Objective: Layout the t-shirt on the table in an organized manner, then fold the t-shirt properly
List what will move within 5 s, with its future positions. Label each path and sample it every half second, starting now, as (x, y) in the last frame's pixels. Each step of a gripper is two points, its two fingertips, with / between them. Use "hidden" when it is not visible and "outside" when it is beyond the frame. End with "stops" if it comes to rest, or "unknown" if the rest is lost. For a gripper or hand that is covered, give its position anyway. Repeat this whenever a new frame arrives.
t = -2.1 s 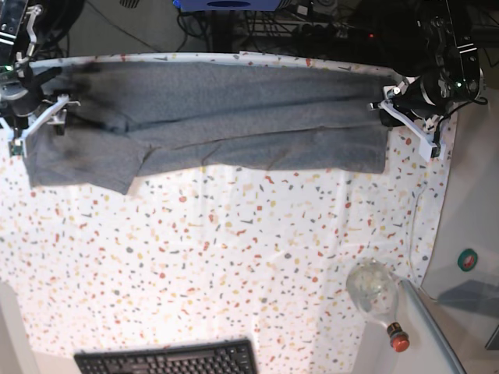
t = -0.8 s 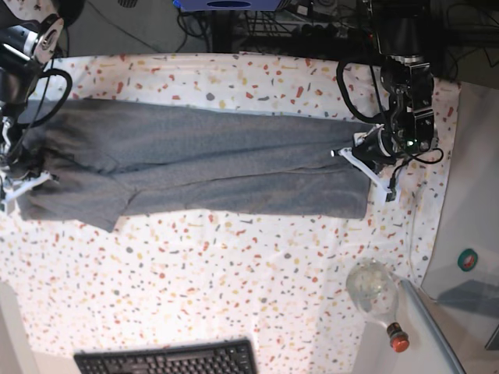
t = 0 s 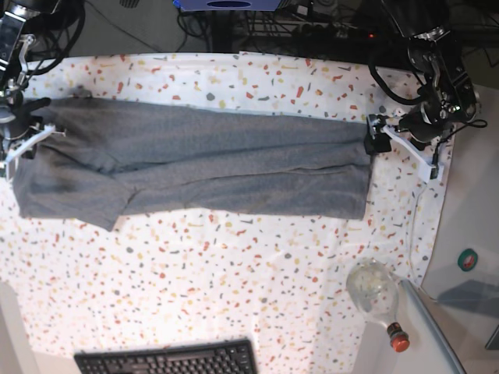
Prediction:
grey t-shirt: (189, 162) (189, 162) (189, 162) (189, 162) (189, 162) (191, 161) (197, 158) stops
robot's left gripper: (412, 149)/(371, 153) (401, 155)/(359, 155) (375, 173)/(362, 173) (389, 176)/(348, 177) (382, 166)/(346, 171) (358, 162)/(355, 162) (361, 159)/(357, 158) (284, 158)/(280, 158) (268, 160)/(264, 160) (268, 160)/(264, 160) (243, 170)/(222, 164)
robot's right gripper: (28, 162)/(28, 162) (30, 158)/(30, 158) (30, 159)/(30, 158) (30, 158)/(30, 158) (30, 153)/(30, 153) (30, 149)/(30, 149) stops

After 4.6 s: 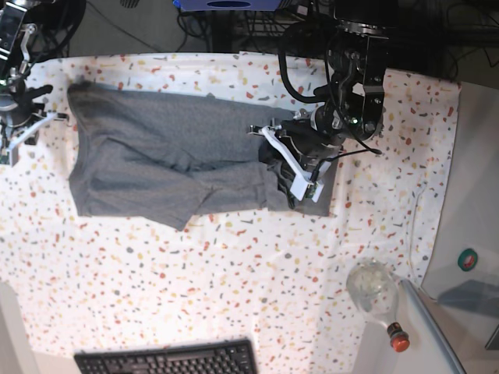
robot's left gripper: (269, 161)/(262, 159) (230, 167)/(208, 160) (394, 169)/(394, 169) (410, 151)/(410, 151) (378, 161)/(378, 161) (435, 145)/(435, 145) (462, 129)/(462, 129) (461, 132)/(461, 132) (458, 125)/(458, 126) stops
robot's right gripper: (31, 147)/(31, 147) (31, 145)/(31, 145) (61, 159)/(37, 147) (84, 158)/(63, 144) (112, 158)/(90, 149) (84, 202)/(57, 192) (134, 244)/(134, 244) (192, 238)/(156, 245) (191, 230)/(162, 234) (186, 231)/(184, 232) (175, 207)/(174, 207)

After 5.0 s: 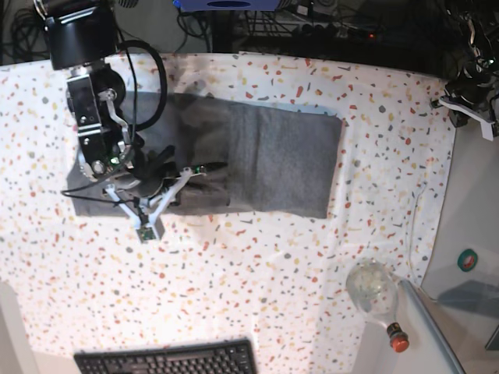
grey t-shirt: (201, 154) (201, 154) (201, 154) (201, 154) (201, 154) (201, 154) (201, 154) (204, 156) (209, 160) (226, 163) (259, 165)
robot's left gripper: (459, 124)/(458, 124) (456, 126)/(456, 126) (456, 129)/(456, 129) (456, 129)/(455, 129) (411, 147)/(411, 147) (401, 152)/(400, 152) (365, 169)/(365, 169) (347, 171)/(347, 171) (347, 170)/(347, 170) (335, 170)/(335, 170) (335, 169)/(335, 169)
robot's right gripper: (175, 207)/(174, 207) (173, 172)/(170, 172) (135, 213)/(115, 211) (71, 154)/(59, 150) (54, 162)/(27, 153) (88, 153)/(63, 145) (116, 156)/(92, 150) (133, 161)/(108, 157) (119, 175)/(118, 175) (162, 185)/(160, 186) (252, 186)/(250, 186)

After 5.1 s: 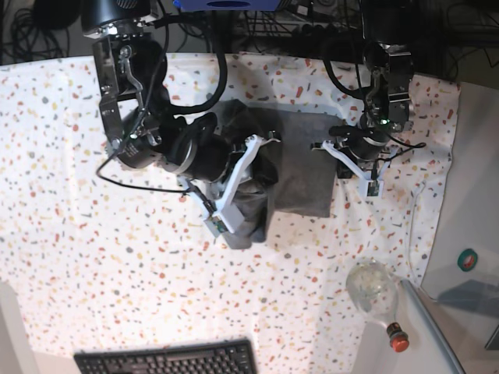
grey t-shirt: (265, 165) (269, 165) (273, 164) (276, 164) (277, 164) (279, 163) (280, 160) (282, 157) stops
robot's left gripper: (335, 169)/(335, 169) (335, 165)/(334, 165) (335, 155)/(335, 155) (435, 100)/(435, 100) (457, 96)/(457, 96) (457, 96)/(457, 96) (471, 91)/(471, 91) (469, 92)/(469, 92) (470, 92)/(470, 92) (441, 95)/(440, 95) (436, 113)/(436, 113)
robot's right gripper: (270, 187)/(268, 188) (297, 183)/(295, 183) (303, 187)/(301, 188) (301, 178)/(294, 180) (347, 174)/(319, 187) (367, 189)/(337, 206) (218, 230)/(218, 230) (297, 167)/(297, 168) (301, 160)/(301, 160) (294, 172)/(294, 172) (272, 106)/(272, 106)

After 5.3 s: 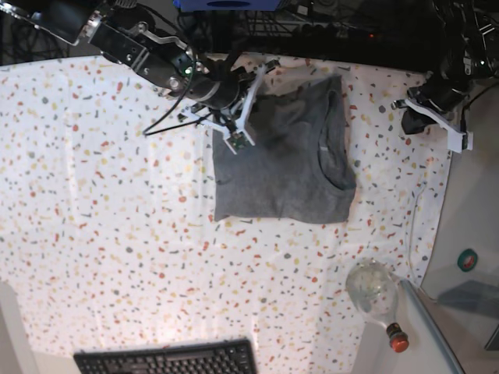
grey t-shirt: (282, 156) (289, 159) (296, 163) (270, 159) (235, 153) (225, 152) (227, 153) (227, 153) (224, 153) stops
robot's left gripper: (409, 131)/(407, 131) (357, 150)/(322, 158) (323, 161)/(320, 161) (262, 202)/(261, 197) (204, 189)/(204, 184) (219, 188)/(219, 183) (217, 217)/(220, 174) (278, 176)/(278, 176) (270, 113)/(270, 113) (281, 116)/(281, 115) (319, 87)/(319, 87)
robot's right gripper: (253, 116)/(253, 116) (217, 118)/(217, 118) (164, 140)/(163, 140) (85, 158)/(84, 158) (77, 144)/(77, 143) (77, 145)/(77, 145) (79, 143)/(79, 143) (113, 150)/(113, 149) (194, 134)/(194, 134) (183, 118)/(183, 118) (156, 93)/(156, 93)

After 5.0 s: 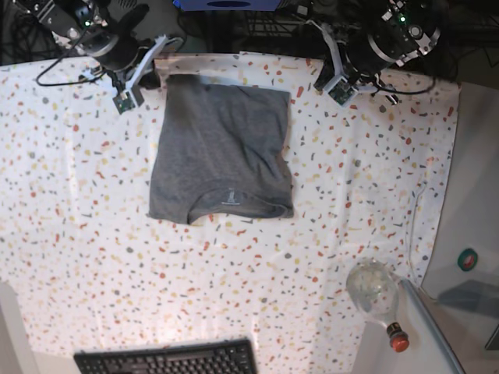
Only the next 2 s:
robot's left gripper: (319, 87)/(319, 87) (311, 4)/(311, 4) outside outside outside
robot's right gripper: (156, 93)/(156, 93) (120, 7)/(120, 7) outside outside outside

